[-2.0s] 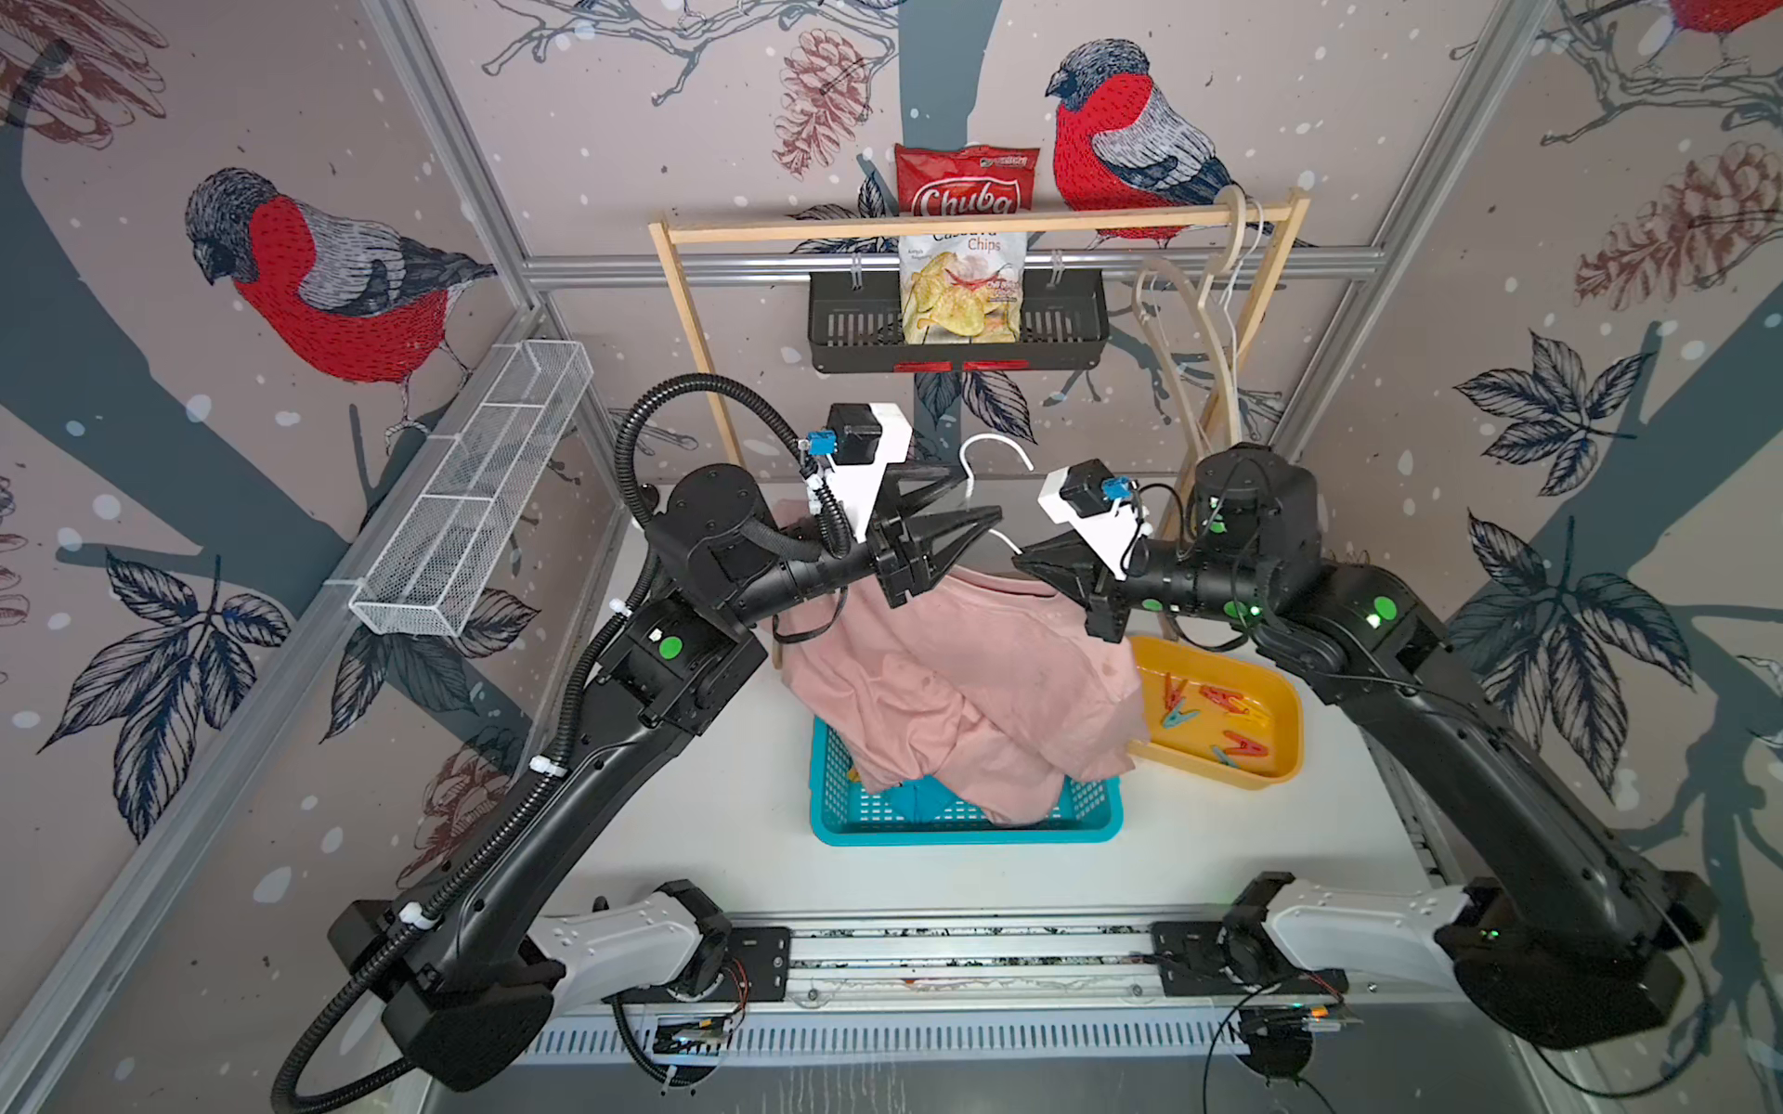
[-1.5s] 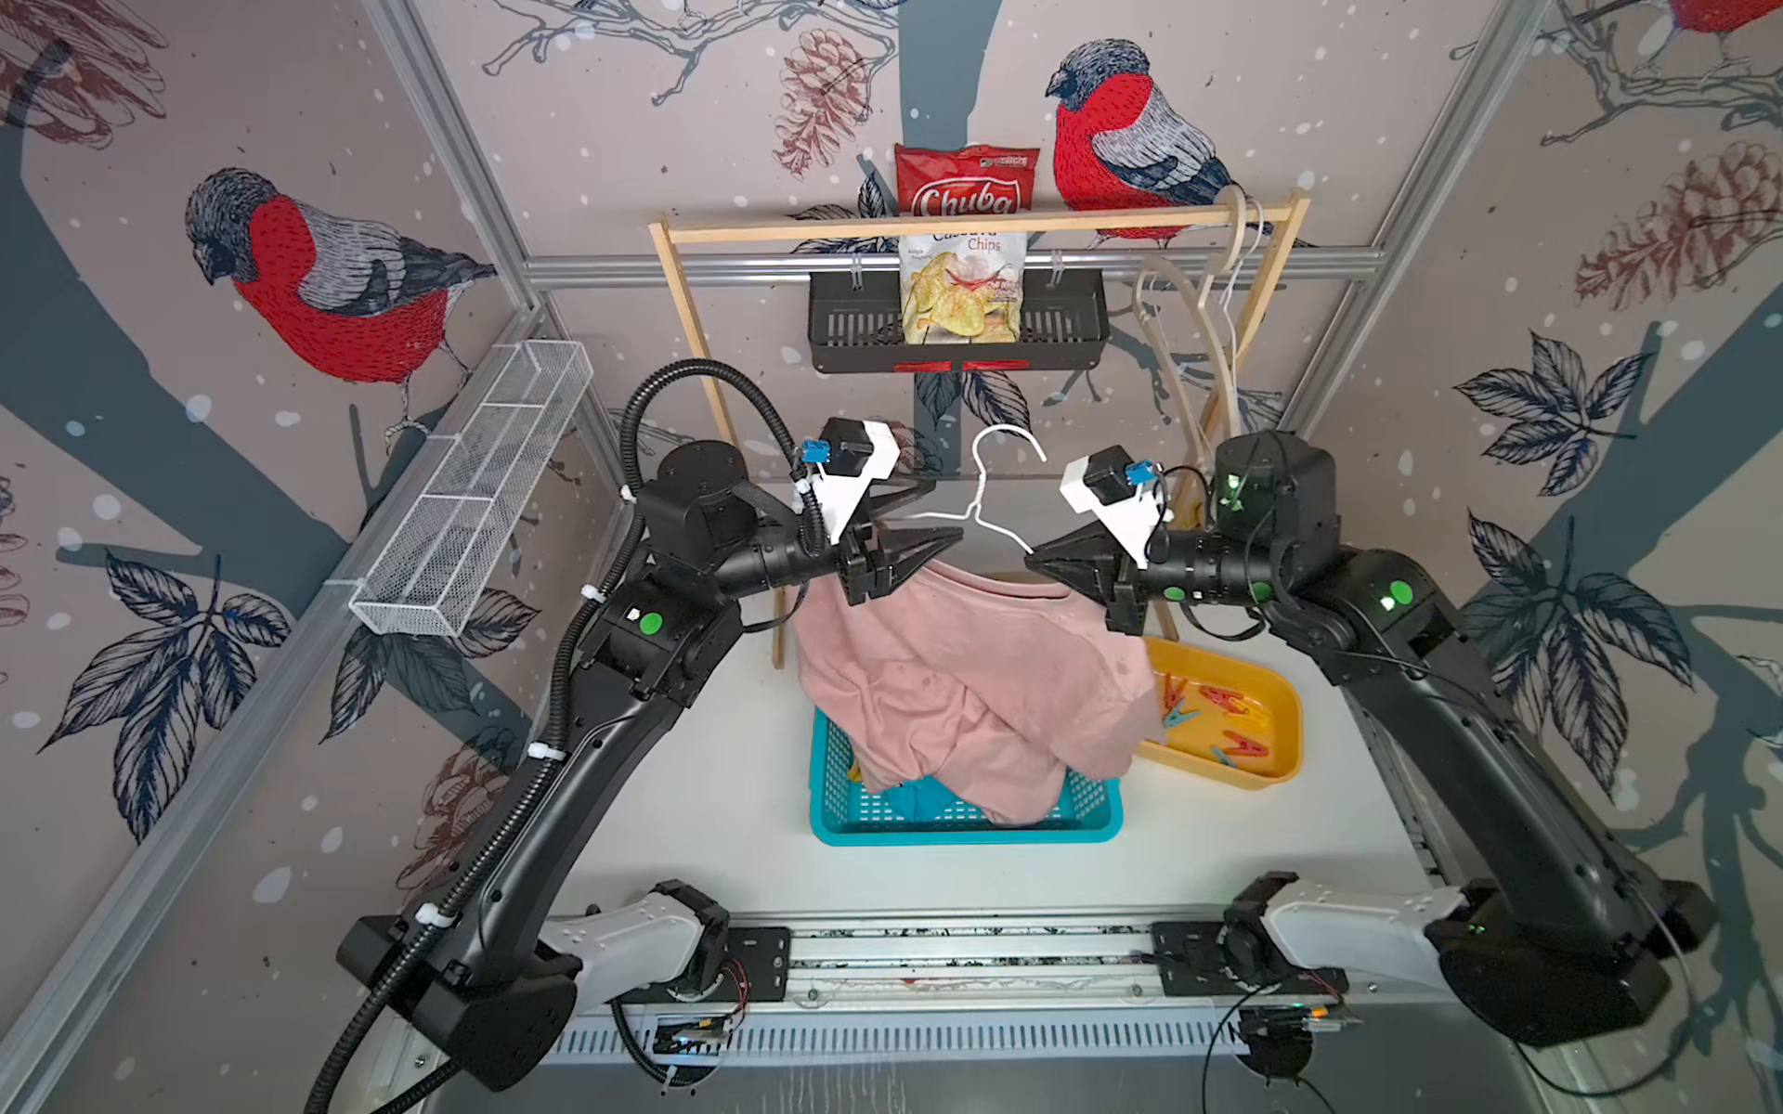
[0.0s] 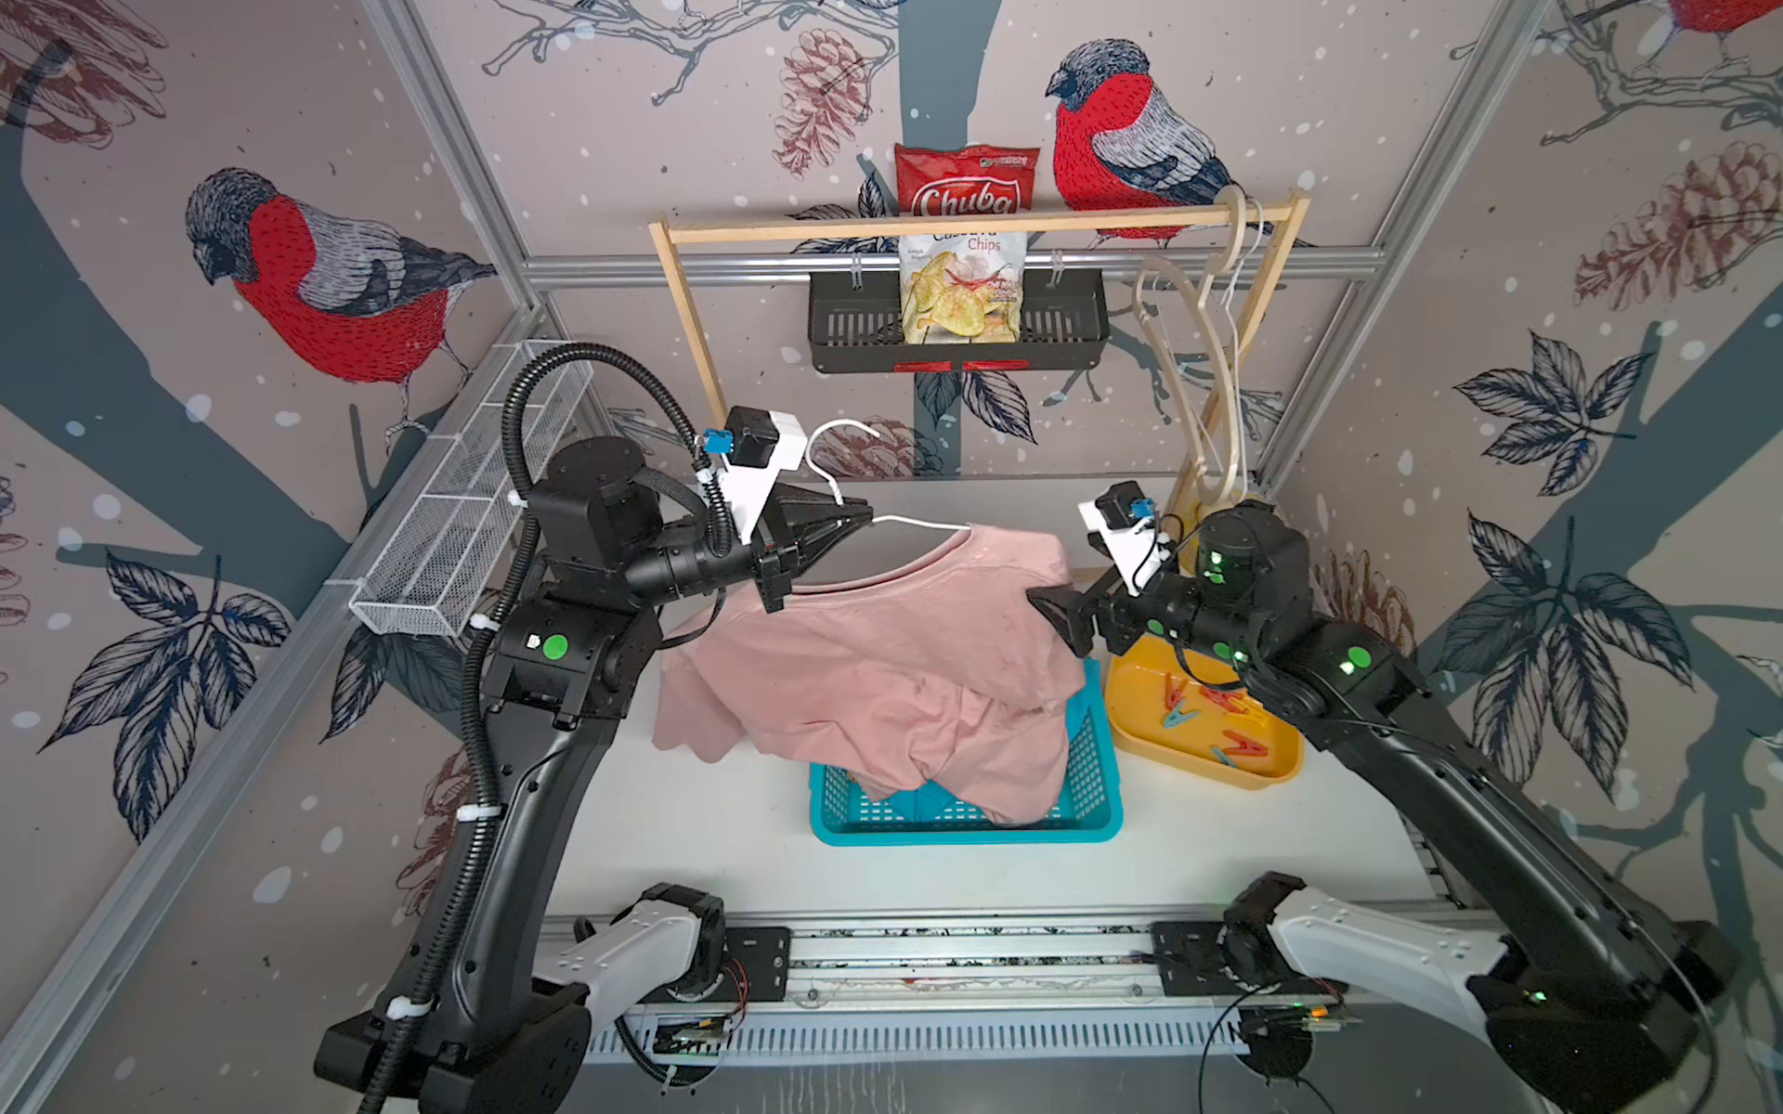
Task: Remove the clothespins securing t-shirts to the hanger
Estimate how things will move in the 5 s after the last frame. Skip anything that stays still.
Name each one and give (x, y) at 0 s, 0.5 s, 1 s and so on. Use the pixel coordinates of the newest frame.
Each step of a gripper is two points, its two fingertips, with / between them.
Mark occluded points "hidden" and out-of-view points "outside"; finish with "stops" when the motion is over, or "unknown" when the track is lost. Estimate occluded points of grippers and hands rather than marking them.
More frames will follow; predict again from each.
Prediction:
pink t-shirt: (880, 671) (901, 660) (921, 648) (920, 651) (915, 680) (914, 708) (925, 710) (925, 710) (927, 710) (945, 692) (979, 675)
white wire hanger: (852, 543) (868, 535) (883, 528) (888, 509) (911, 507) (928, 512) (873, 521) (750, 537) (722, 557) (723, 555) (733, 548)
robot's left gripper: (866, 506)/(868, 509) (861, 505)/(863, 508) (857, 503)/(859, 505) (856, 482)/(858, 485) (894, 473)/(895, 476) (940, 482)/(942, 485) (892, 480)/(894, 482) (711, 479)/(715, 479) (711, 500)/(714, 500) (708, 491)/(711, 491) (719, 488)/(722, 488)
robot's right gripper: (1030, 595)/(1087, 541) (1057, 577)/(1060, 573) (1111, 549)/(1114, 548) (1097, 563)/(1100, 563) (1078, 592)/(1105, 586) (1139, 556)/(1192, 538) (1046, 614)/(1093, 576) (875, 709)/(918, 650) (887, 711)/(907, 682) (933, 617)/(936, 614) (1109, 551)/(1113, 550)

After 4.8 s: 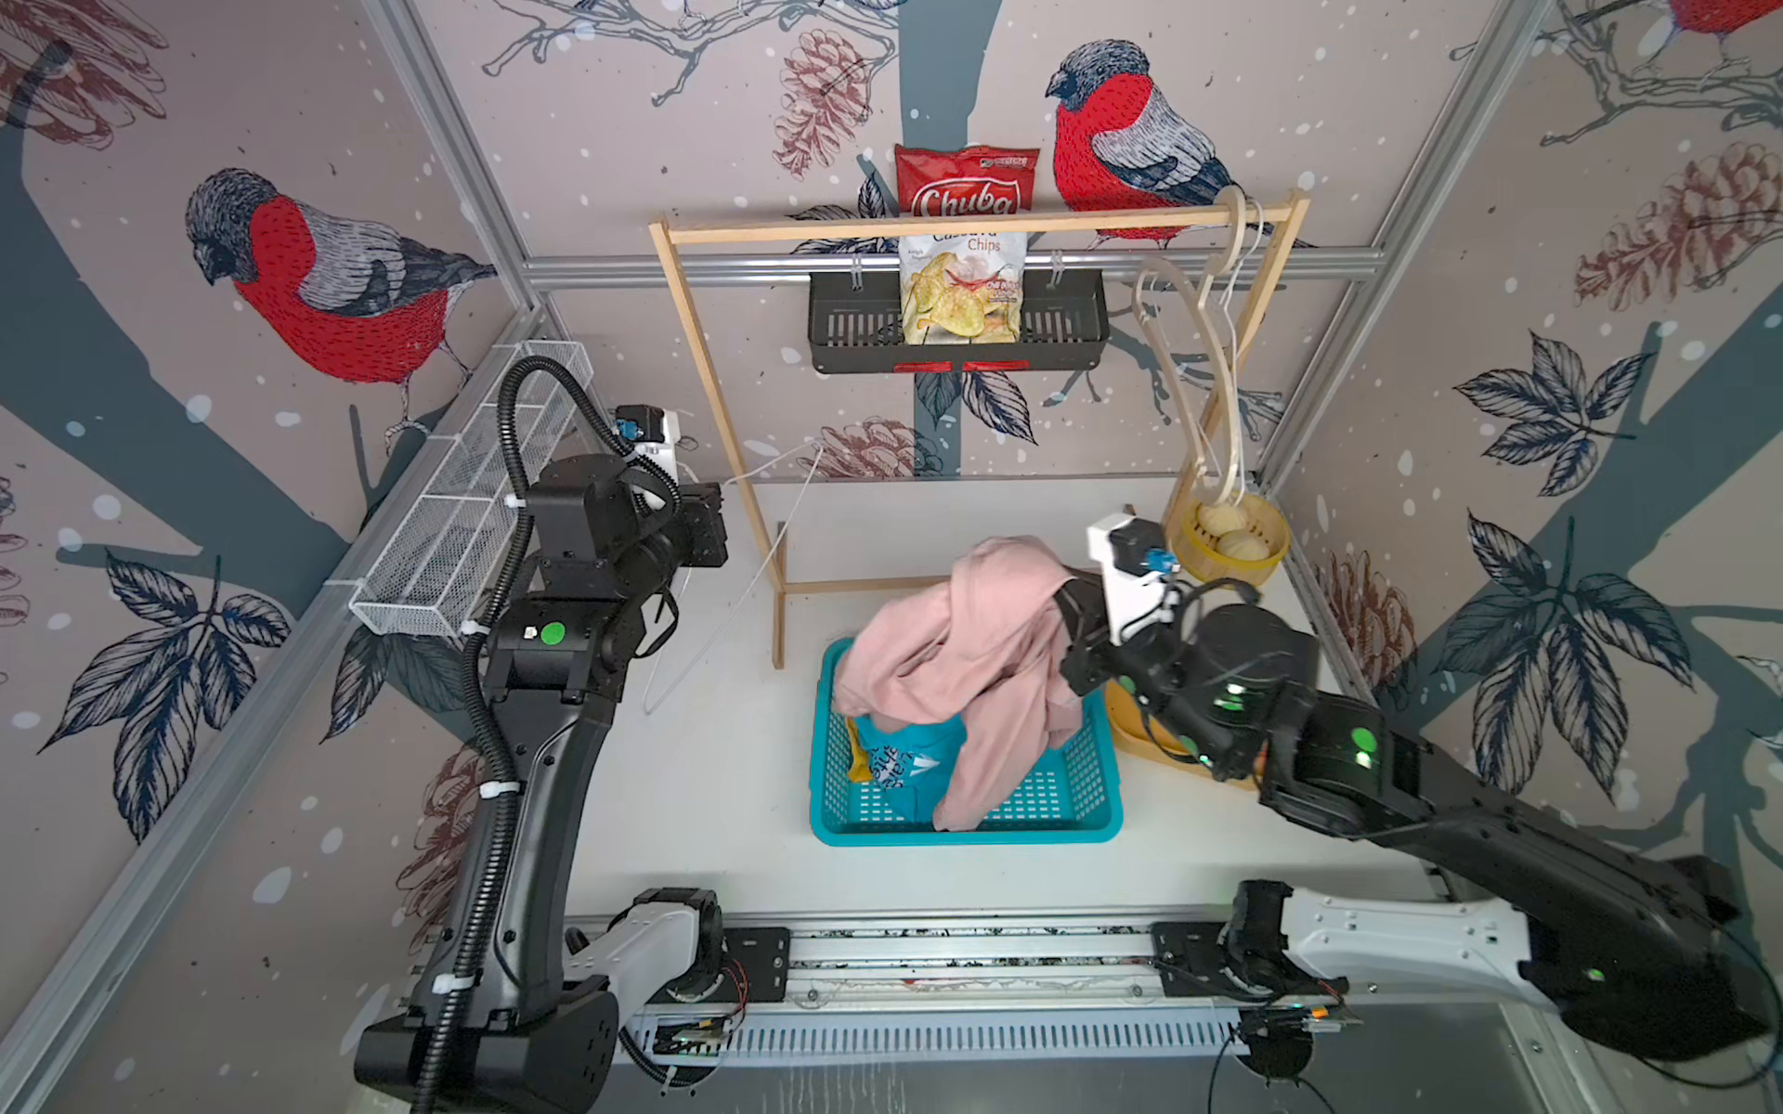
pink t-shirt: (967, 666) (997, 689) (978, 716) stops
white wire hanger: (724, 551) (745, 542) (761, 545) (821, 537) (846, 582) (858, 604) (861, 590) (892, 574) (942, 555) stops
robot's left gripper: (712, 489)/(715, 489) (731, 482)/(733, 482) (739, 491)/(741, 491) (815, 491)/(817, 492) (883, 532)/(885, 534) (895, 548)/(896, 549) (897, 536)/(898, 537) (901, 526)/(903, 528) (861, 522)/(880, 548) (873, 541)/(878, 550) (883, 557)/(885, 559)
robot's right gripper: (1045, 570)/(1050, 568) (1017, 581)/(1021, 579) (921, 634)/(957, 616) (987, 594)/(1051, 559) (937, 541)/(978, 496) (913, 558)/(953, 495) (941, 558)/(985, 498) (925, 536)/(927, 531) (992, 529)/(995, 526) (1004, 543)/(1006, 539) (1004, 544)/(1005, 540)

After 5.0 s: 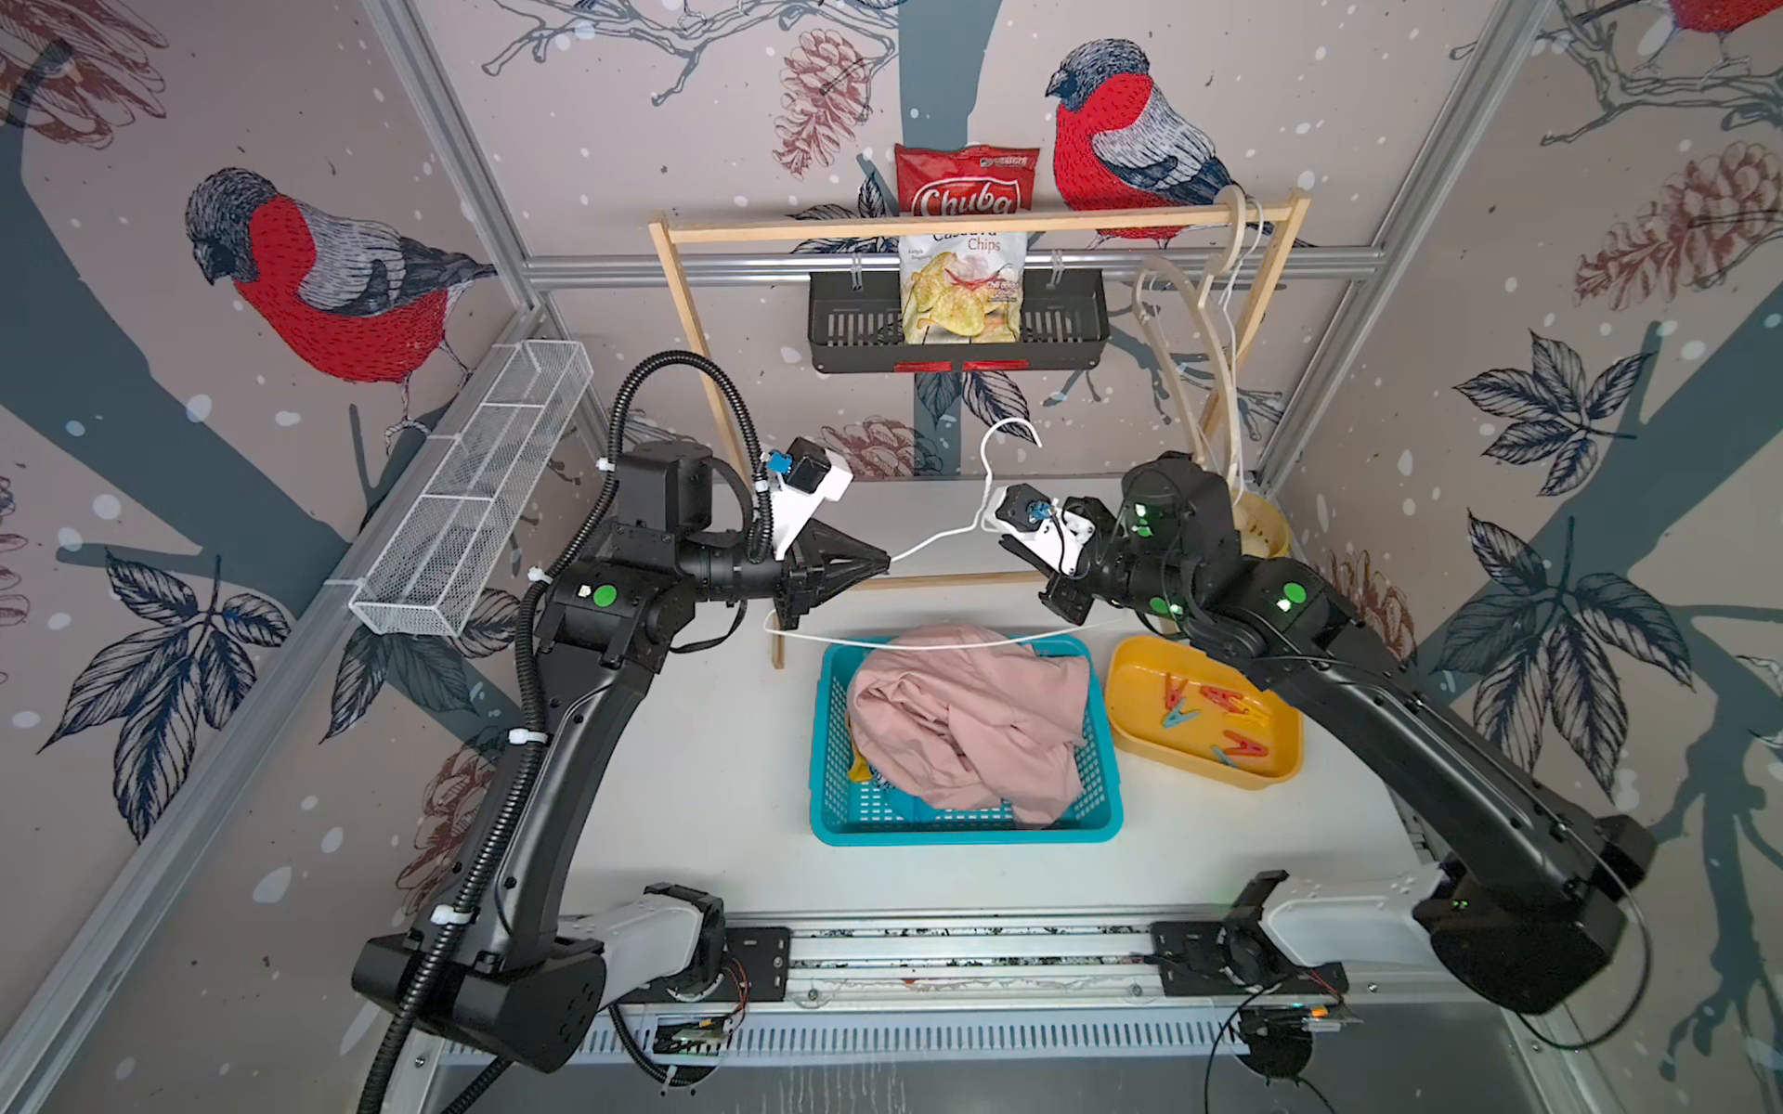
white wire hanger: (947, 568) (947, 565) (933, 546) (894, 472) (868, 389) (862, 390) (849, 377) stops
robot's left gripper: (883, 557)/(885, 559) (887, 565)/(887, 567) (880, 546)/(881, 547) (851, 479)/(853, 480) (823, 401)/(825, 402) (823, 407)/(825, 408) (779, 413)/(841, 442) (718, 527)/(795, 546) (662, 642)/(736, 632) (658, 661)/(727, 645) (685, 641)/(754, 634)
robot's right gripper: (1004, 544)/(1005, 540) (1000, 546)/(1002, 543) (996, 540)/(1034, 489) (1000, 514)/(1060, 452) (1012, 532)/(1075, 472) (1045, 565)/(1118, 519) (1138, 555)/(1229, 550) (1194, 601)/(1278, 623) (1201, 636)/(1277, 663) (1208, 627)/(1282, 653) (1202, 613)/(1273, 636)

